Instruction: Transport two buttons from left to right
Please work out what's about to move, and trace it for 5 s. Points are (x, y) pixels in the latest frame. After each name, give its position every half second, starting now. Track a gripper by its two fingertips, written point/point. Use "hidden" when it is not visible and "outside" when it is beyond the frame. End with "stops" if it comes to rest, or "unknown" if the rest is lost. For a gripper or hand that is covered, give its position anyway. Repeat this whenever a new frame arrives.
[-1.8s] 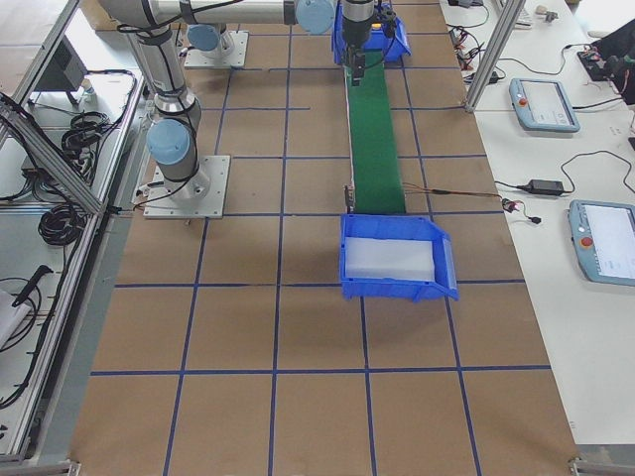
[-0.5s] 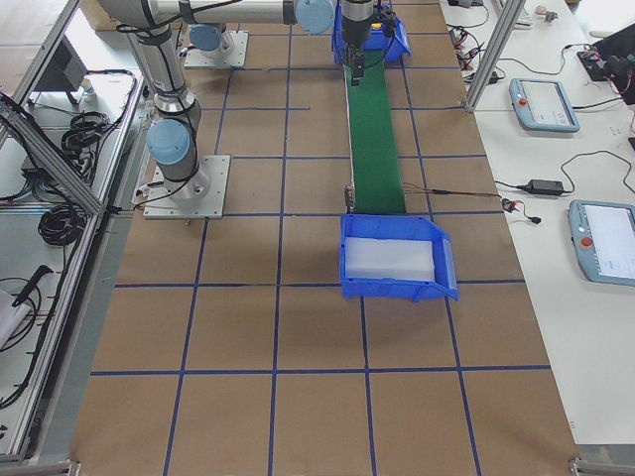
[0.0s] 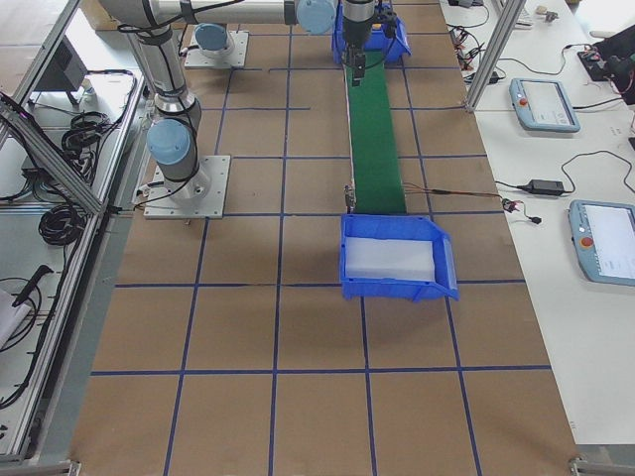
left gripper: (369, 46)/(371, 40) (369, 46)/(371, 40) (369, 46)/(371, 40) (369, 46)/(371, 40) (369, 46)/(371, 40) (369, 46)/(371, 40) (369, 46)/(371, 40) (369, 46)/(371, 40) (370, 49)/(372, 43) (372, 54)/(373, 47) (373, 59)/(374, 52)

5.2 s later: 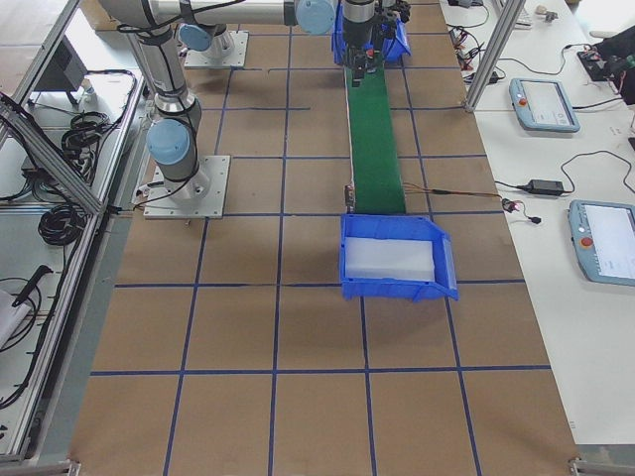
red push button: (371, 60) (372, 63) (372, 65) (373, 66) (373, 69) (373, 71) (373, 73) hidden hidden (374, 79) hidden
yellow push button: hidden hidden hidden hidden hidden hidden hidden hidden (374, 19) (370, 48) (370, 53)
right gripper: (356, 86)/(356, 76) (356, 86)/(356, 76) (358, 87)/(353, 75) (364, 92)/(348, 74) (364, 104)/(364, 94) (364, 117)/(381, 114) (364, 129)/(397, 134) (365, 146)/(397, 148) (366, 162)/(396, 162) (365, 172)/(395, 170) (365, 172)/(395, 170)
left gripper: (374, 61)/(374, 55) (372, 48)/(372, 41) (371, 41)/(371, 34) (370, 44)/(371, 38) (373, 37)/(374, 31) (376, 31)/(376, 25) (379, 24)/(379, 18) (377, 22)/(378, 16) (375, 22)/(376, 15) (372, 51)/(373, 44) (373, 56)/(374, 47)

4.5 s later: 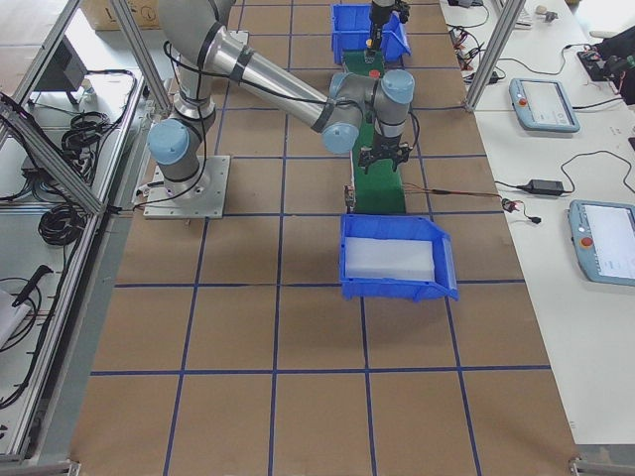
yellow push button: (370, 50) (370, 54) (370, 58) (370, 61) (371, 63) (371, 65) (371, 67) (371, 69) (372, 72) stops

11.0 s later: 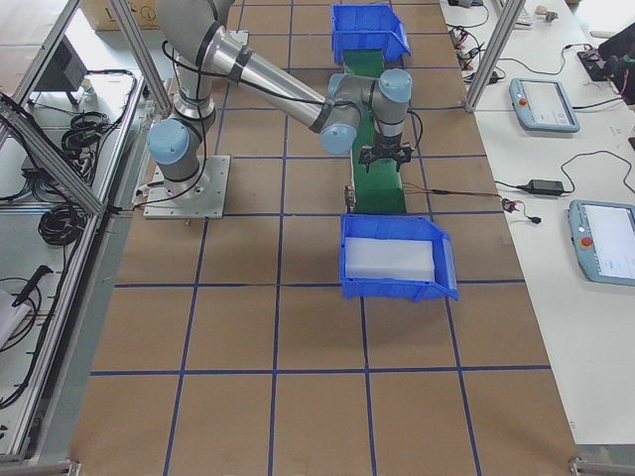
red push button: hidden hidden hidden hidden (383, 159) (384, 160) (384, 163) (385, 166) (386, 168) (387, 170) (391, 173)

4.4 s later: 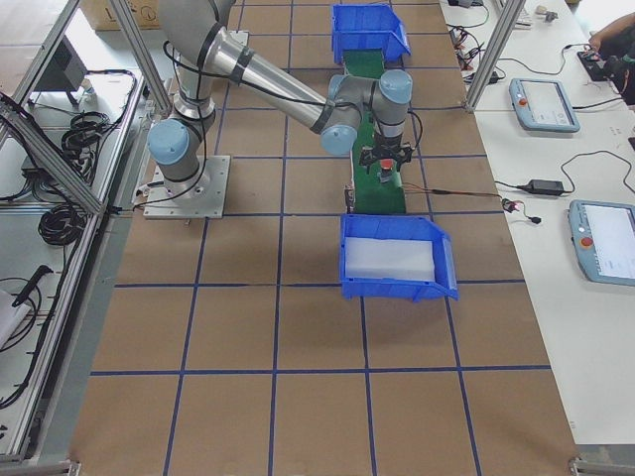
red push button: (386, 170) (390, 173) (394, 176) (400, 193) (408, 224) (410, 247) (402, 258) (395, 267) stops
yellow push button: hidden hidden (380, 140) hidden hidden hidden hidden (382, 155) (383, 158) (383, 160) (384, 163)
right gripper: (368, 173)/(399, 172) (376, 175)/(401, 174) (384, 177)/(404, 176) (392, 195)/(409, 192) (400, 225)/(417, 221) (402, 249)/(419, 245) (394, 260)/(411, 256) (386, 265)/(405, 262) (381, 237)/(404, 235) (376, 209)/(404, 208) (372, 184)/(404, 184)

